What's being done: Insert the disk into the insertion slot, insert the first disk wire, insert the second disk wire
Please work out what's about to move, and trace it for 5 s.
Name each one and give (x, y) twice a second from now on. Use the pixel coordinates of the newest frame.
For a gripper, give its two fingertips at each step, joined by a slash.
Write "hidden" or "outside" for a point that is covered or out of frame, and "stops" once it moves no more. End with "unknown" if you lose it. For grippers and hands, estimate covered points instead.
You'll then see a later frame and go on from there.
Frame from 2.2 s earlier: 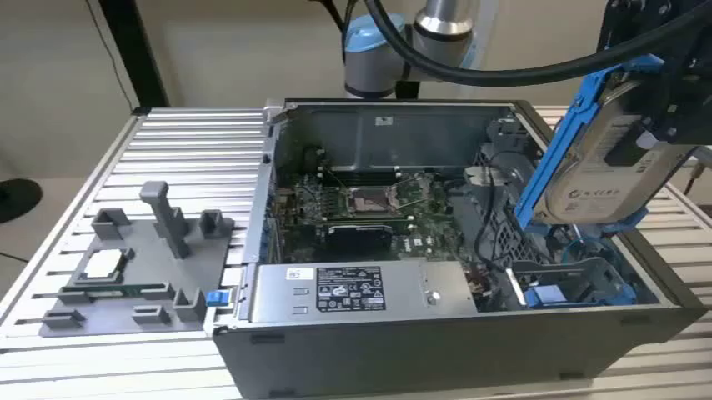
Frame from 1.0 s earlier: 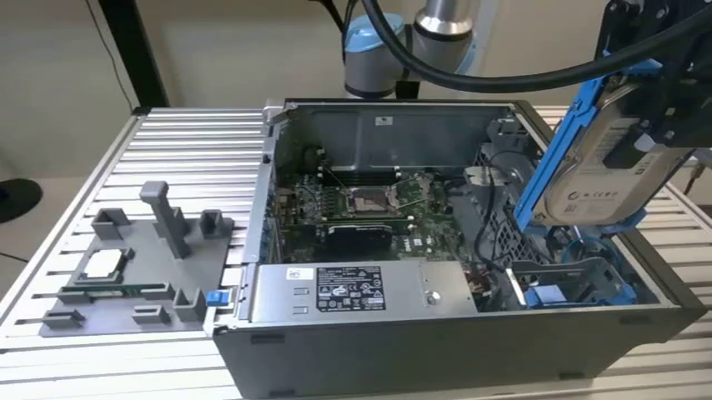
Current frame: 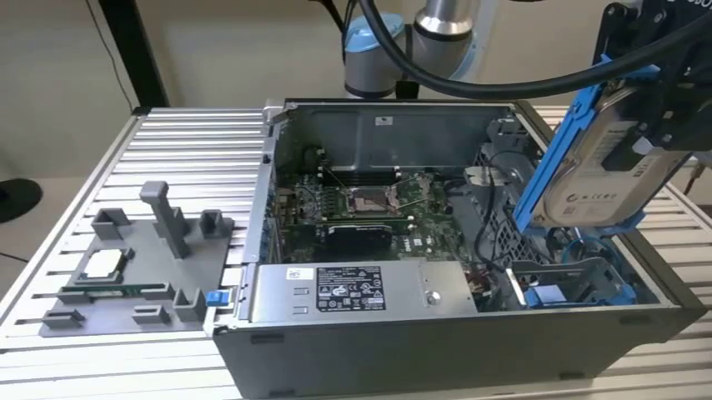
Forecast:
hard disk in blue caddy: (615, 153) (615, 155) (614, 157) (614, 158) (614, 159) (614, 160) (613, 161) (613, 162) (612, 163) (614, 167) (616, 172)
gripper: (603, 160)/(603, 160) (602, 161)/(602, 161) (600, 163)/(600, 163) (600, 164)/(600, 164) (599, 165)/(599, 165) (598, 167)/(598, 167) (597, 169)/(597, 169) (597, 169)/(597, 169) (596, 169)/(596, 169) (596, 175)/(596, 175) (600, 179)/(600, 179)

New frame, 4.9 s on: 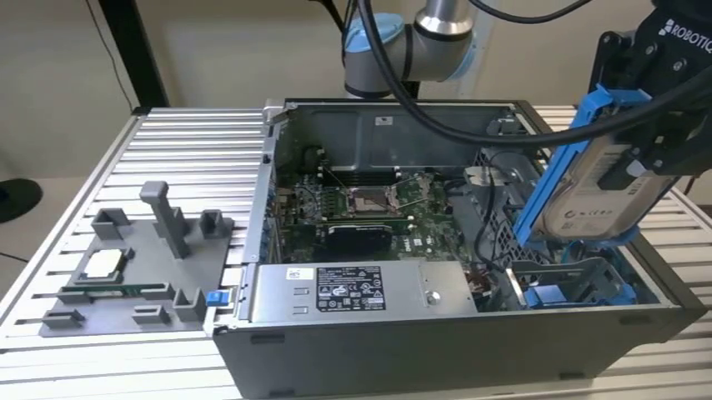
hard disk in blue caddy: (616, 171) (617, 173) (617, 175) (617, 176) (617, 178) (616, 179) (616, 180) (615, 183) (613, 187) (615, 193) (615, 200)
gripper: (599, 178)/(599, 178) (601, 181)/(601, 181) (601, 181)/(601, 181) (600, 183)/(600, 183) (599, 184)/(599, 184) (598, 186)/(598, 186) (598, 186)/(598, 186) (596, 188)/(596, 188) (594, 193)/(594, 193) (598, 198)/(598, 198) (599, 204)/(599, 204)

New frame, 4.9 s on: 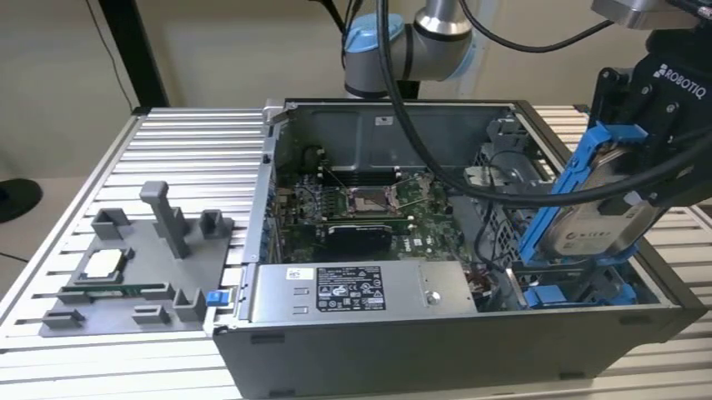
hard disk in blue caddy: (615, 199) (615, 205) (613, 211) (610, 217) (609, 221) (605, 226) (601, 230) (598, 236) (595, 241) (592, 247) (587, 254)
gripper: (599, 203)/(599, 203) (598, 208)/(598, 208) (597, 214)/(597, 214) (594, 219)/(594, 219) (592, 222)/(592, 222) (588, 226)/(588, 226) (584, 231)/(584, 231) (580, 237)/(580, 237) (575, 243)/(575, 243) (573, 247)/(573, 247) (559, 207)/(605, 274)

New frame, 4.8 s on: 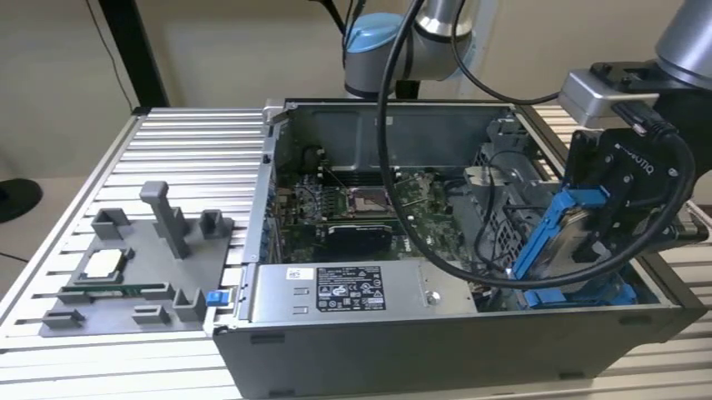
hard disk in blue caddy: (591, 250) (581, 261) (572, 272) (563, 283) (553, 294) (550, 299) stops
gripper: (567, 230)/(586, 258) (562, 201)/(610, 269) (569, 188)/(621, 256) (579, 172)/(635, 240) (589, 154)/(651, 222) (588, 147)/(649, 214) (576, 150)/(634, 215) (570, 157)/(625, 223) (566, 164)/(619, 230) (563, 170)/(615, 236) (560, 176)/(610, 241)

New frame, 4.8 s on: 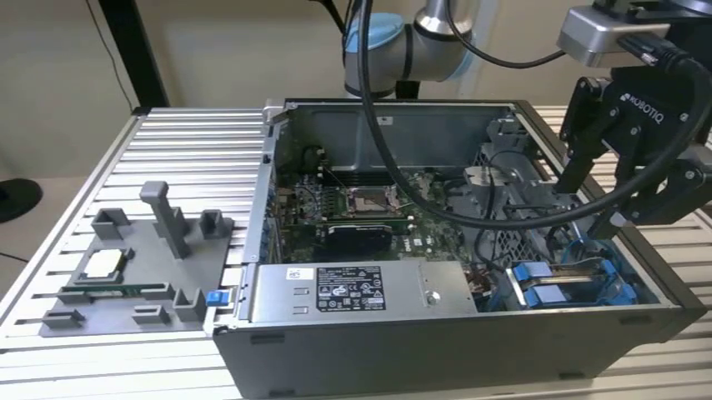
gripper: (561, 174)/(612, 239) (558, 179)/(608, 244) (556, 183)/(604, 248) (554, 185)/(602, 250) (554, 185)/(601, 250) (552, 185)/(598, 251) (549, 178)/(591, 244) (545, 173)/(584, 240) (542, 174)/(579, 241) (549, 208)/(549, 208) (549, 207)/(549, 207)

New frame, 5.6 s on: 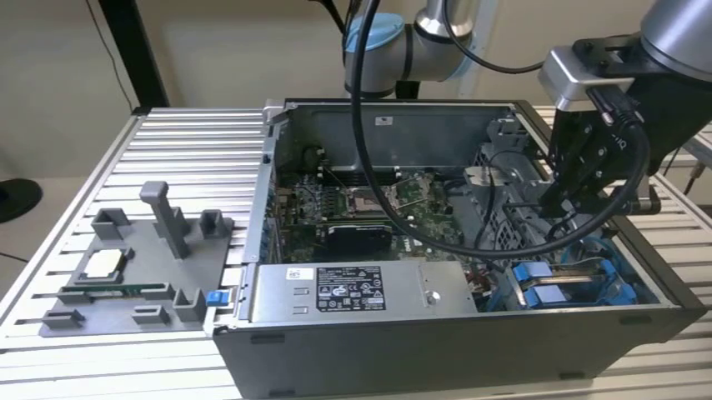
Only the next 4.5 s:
black disk wire: (536, 207) (537, 207) (538, 209) (540, 212) (541, 214) (543, 216) stops
gripper: (549, 208)/(549, 208) (549, 209)/(549, 209) (551, 212)/(551, 212) (553, 215)/(553, 215) (556, 219)/(556, 219) (559, 223)/(559, 223) (559, 223)/(559, 223) (558, 224)/(558, 224) (558, 229)/(558, 229) (569, 230)/(569, 230)

